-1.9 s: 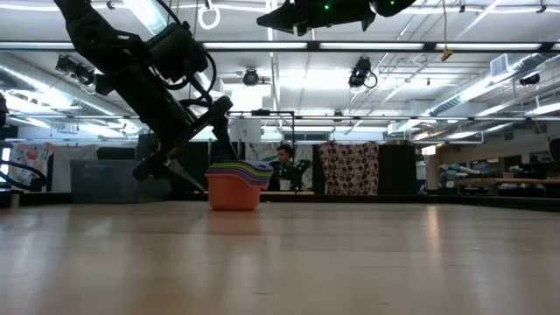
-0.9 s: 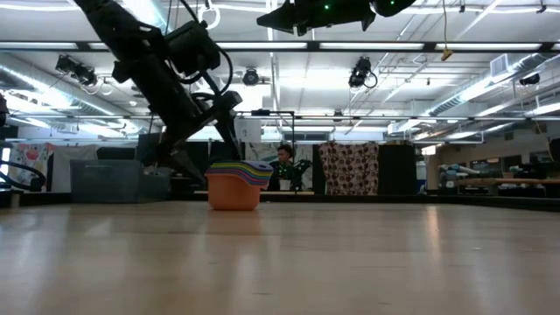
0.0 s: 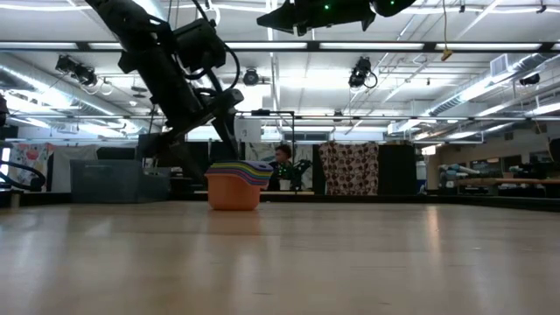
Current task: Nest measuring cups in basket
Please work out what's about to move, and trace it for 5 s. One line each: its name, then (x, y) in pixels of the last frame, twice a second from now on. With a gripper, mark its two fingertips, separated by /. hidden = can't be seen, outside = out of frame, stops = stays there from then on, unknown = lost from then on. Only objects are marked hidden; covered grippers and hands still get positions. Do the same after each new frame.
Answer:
stack of colorful nested measuring cups: (237, 186) (237, 186) (237, 186) (238, 186) (242, 186) (246, 186) (250, 184) (250, 181) (247, 180) stops
robot's left gripper: (204, 179)/(238, 160) (204, 192)/(240, 174) (209, 192)/(244, 174) (209, 192)/(244, 173) (213, 190)/(243, 173) (215, 190)/(238, 178) (225, 187)/(236, 180) (229, 185)/(239, 179) (228, 175)/(239, 169) (231, 173)/(239, 169) (226, 175)/(234, 172)

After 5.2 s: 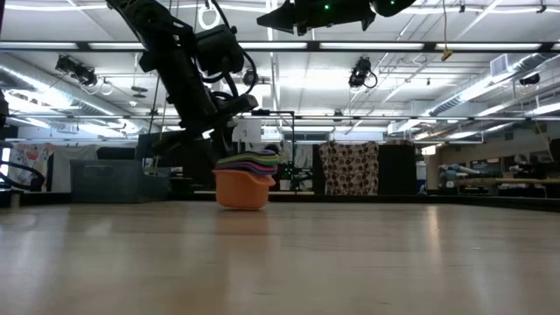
stack of colorful nested measuring cups: (245, 180) (243, 180) (239, 178) (226, 167) (207, 150) (196, 146) (183, 137) (168, 130) (159, 134) (150, 137) (147, 134)
robot's left gripper: (225, 176)/(233, 172) (221, 177)/(229, 174) (221, 176)/(229, 172) (209, 165)/(216, 161) (190, 146)/(197, 142) (182, 140)/(189, 137) (172, 130)/(178, 128) (158, 123)/(164, 121) (144, 126)/(151, 125) stops
robot's right gripper: (258, 20)/(258, 21) (258, 20)/(258, 21) (258, 20)/(258, 21) (258, 20)/(258, 21) (257, 12)/(258, 13) (257, 9)/(257, 10) (267, 54)/(267, 55) (265, 52)/(265, 54) (266, 54)/(266, 56) stops

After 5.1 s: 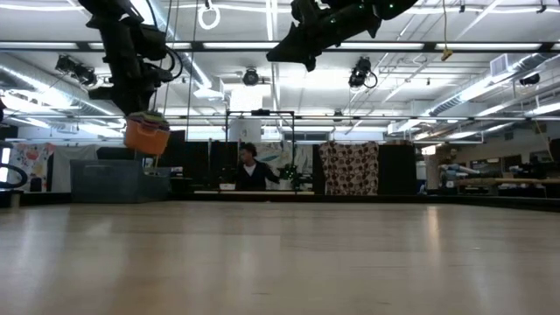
stack of colorful nested measuring cups: (147, 133) (152, 134) (147, 136) (137, 135) (132, 139) (137, 149) (144, 159) (153, 164) (165, 168) (171, 155) (169, 135)
gray plastic basket: (121, 181) (121, 181) (121, 181) (121, 181) (121, 181) (122, 181) (123, 181) (136, 181) (150, 181) (156, 182) (156, 182)
robot's left gripper: (139, 126)/(145, 125) (143, 126)/(149, 124) (127, 127)/(135, 126) (112, 122)/(120, 122) (112, 124)/(120, 125) (120, 147)/(128, 147) (122, 147)/(130, 147) (123, 151)/(130, 150) (140, 163)/(147, 161) (152, 149)/(159, 147) (153, 127)/(159, 125)

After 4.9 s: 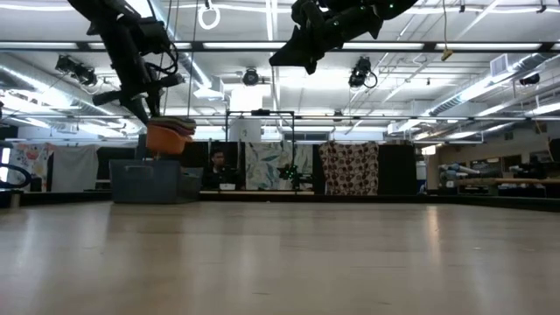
stack of colorful nested measuring cups: (169, 136) (171, 133) (172, 133) (173, 138) (175, 148) (173, 160) (172, 171) (172, 180) stops
robot's left gripper: (153, 128)/(159, 127) (157, 126)/(163, 124) (160, 125)/(165, 123) (173, 128)/(176, 127) (173, 138)/(175, 138) (171, 150)/(174, 149) (172, 162)/(175, 161) (174, 174)/(176, 173) (171, 178)/(173, 177) (167, 178)/(170, 177) (167, 173)/(169, 172)

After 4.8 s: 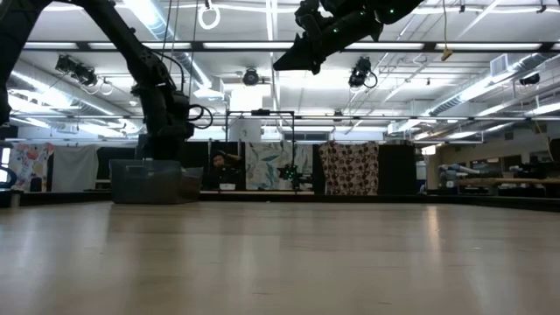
robot's left gripper: (169, 175)/(172, 173) (167, 163)/(169, 163) (175, 120)/(178, 119) (177, 12)/(181, 8) outside outside outside outside outside outside (143, 48)/(142, 43)
robot's right gripper: (273, 66)/(274, 67) (273, 66)/(274, 67) (281, 55)/(282, 56) outside/(336, 0) outside outside outside outside outside outside (435, 46)/(434, 48)

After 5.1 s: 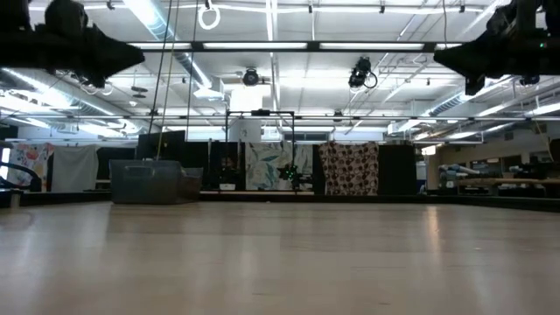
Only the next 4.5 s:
robot's left gripper: (146, 57)/(145, 52) (150, 90)/(148, 85) (148, 91)/(144, 85) (148, 86)/(144, 80) stops
robot's right gripper: (433, 55)/(432, 57) (431, 79)/(430, 81) (432, 97)/(431, 98) stops

